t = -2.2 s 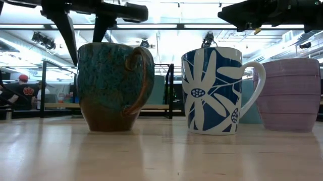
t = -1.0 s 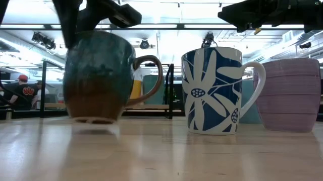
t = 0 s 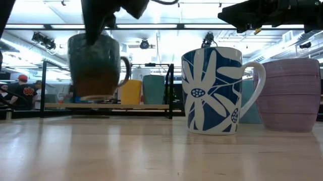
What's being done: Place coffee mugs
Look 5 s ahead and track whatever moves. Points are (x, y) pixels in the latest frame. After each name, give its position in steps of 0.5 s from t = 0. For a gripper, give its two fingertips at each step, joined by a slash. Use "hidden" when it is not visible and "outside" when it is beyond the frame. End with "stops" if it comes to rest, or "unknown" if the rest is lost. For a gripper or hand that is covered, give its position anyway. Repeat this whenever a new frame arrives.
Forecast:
teal and brown glazed mug: (96, 67) (93, 64) (96, 72) (99, 79) (101, 85) (102, 88) (105, 88) stops
robot's left gripper: (89, 45)/(89, 43) (93, 48)/(94, 48) (96, 63)/(97, 63) (100, 71)/(101, 71) (105, 79)/(106, 79) (106, 79)/(107, 78) (109, 78)/(110, 78) (111, 78)/(112, 78) (111, 78)/(113, 77) (110, 74)/(111, 73) (123, 59)/(123, 58)
robot's right gripper: (222, 11)/(218, 16) (222, 12)/(218, 16) (223, 11)/(218, 16) (223, 12)/(218, 17) (223, 12)/(218, 18) (223, 13)/(218, 18) (223, 14)/(219, 19) (223, 14)/(219, 20) (223, 15)/(219, 20) stops

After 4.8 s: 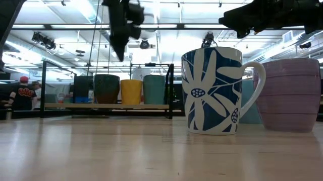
blue and white floral mug: (216, 90) (216, 90) (216, 90) (216, 90) (216, 90) (212, 88) (190, 78) (169, 68) (114, 53) (85, 52) (79, 62)
robot's left gripper: (123, 61)/(123, 60) (133, 56)/(132, 53) (168, 35)/(164, 34) (186, 35)/(175, 38) (196, 44)/(176, 51) (193, 74)/(173, 81) (182, 79)/(177, 80) (141, 55)/(138, 55) (98, 38)/(96, 37) (74, 43)/(73, 43) (76, 54)/(76, 53)
robot's right gripper: (223, 16)/(219, 21) (224, 18)/(219, 24) (223, 19)/(219, 25) (224, 23)/(219, 28) (224, 22)/(219, 27) (224, 21)/(219, 27) stops

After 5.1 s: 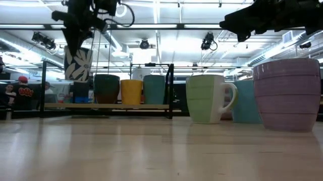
blue and white floral mug: (78, 64) (74, 76) (75, 82) (76, 84) (80, 84) (75, 88) (76, 89) (78, 89) (81, 89) (83, 89) (84, 89)
robot's left gripper: (73, 57)/(73, 57) (68, 71)/(67, 71) (70, 76)/(69, 76) (70, 77)/(69, 77) (75, 78)/(74, 78) (72, 83)/(70, 83) (78, 82)/(74, 83) (79, 82)/(76, 82) (79, 81)/(76, 82) (80, 80)/(76, 81) (80, 79)/(77, 81)

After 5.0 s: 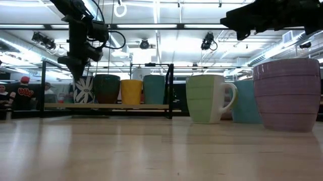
robot's left gripper: (80, 79)/(77, 81) (82, 78)/(80, 80) (80, 78)/(77, 80) (78, 78)/(75, 80) (78, 78)/(76, 79) (75, 78)/(73, 79) (75, 77)/(73, 78) (77, 76)/(73, 78) (82, 65)/(78, 68) (122, 50)/(122, 49) (137, 48)/(138, 45)
robot's right gripper: (226, 15)/(220, 22) (226, 15)/(220, 22) (226, 15)/(220, 22) (226, 15)/(220, 22) (226, 15)/(220, 22) (226, 15)/(220, 22) (226, 15)/(220, 22) (226, 15)/(220, 21) (226, 15)/(220, 22) (221, 25)/(217, 31) (212, 49)/(209, 53)

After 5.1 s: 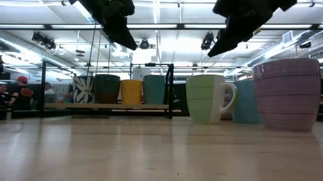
light green and white mug: (208, 99) (208, 99) (208, 99) (206, 99) (204, 99) (202, 99) stops
robot's left gripper: (136, 50)/(137, 47) (132, 52)/(132, 49) (131, 51)/(131, 48) (131, 50)/(132, 47) (131, 50)/(132, 47) (140, 54)/(140, 51) (147, 57)/(147, 54) (170, 56)/(171, 54) (198, 53)/(198, 50) (202, 67)/(202, 65) (200, 65)/(200, 63)
robot's right gripper: (212, 52)/(209, 56) (231, 71)/(225, 71) (240, 80)/(232, 78) (239, 94)/(230, 92) (223, 86)/(214, 86) (234, 73)/(226, 74) (232, 54)/(225, 56) (234, 43)/(230, 46) (236, 40)/(232, 43) (234, 26)/(230, 31) (232, 23)/(229, 28)

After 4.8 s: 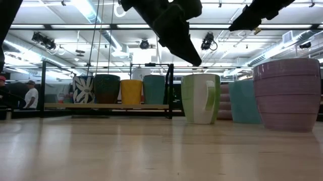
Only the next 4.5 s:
light green and white mug: (201, 99) (201, 99) (199, 98) (181, 92) (152, 82) (149, 81) (154, 83) (154, 85) (154, 87) (155, 88)
robot's left gripper: (200, 65)/(200, 62) (201, 74)/(201, 73) (197, 84)/(196, 85) (182, 85)/(182, 85) (138, 69)/(136, 69) (145, 73)/(143, 73) (149, 76)/(148, 76) (149, 79)/(147, 79) (149, 81)/(147, 81) (151, 82)/(147, 82)
robot's right gripper: (233, 25)/(230, 30) (232, 22)/(228, 27) (232, 20)/(228, 26) (232, 20)/(228, 26) (231, 19)/(227, 25) (231, 18)/(227, 24) (228, 15)/(224, 21) (225, 19)/(222, 25) stops

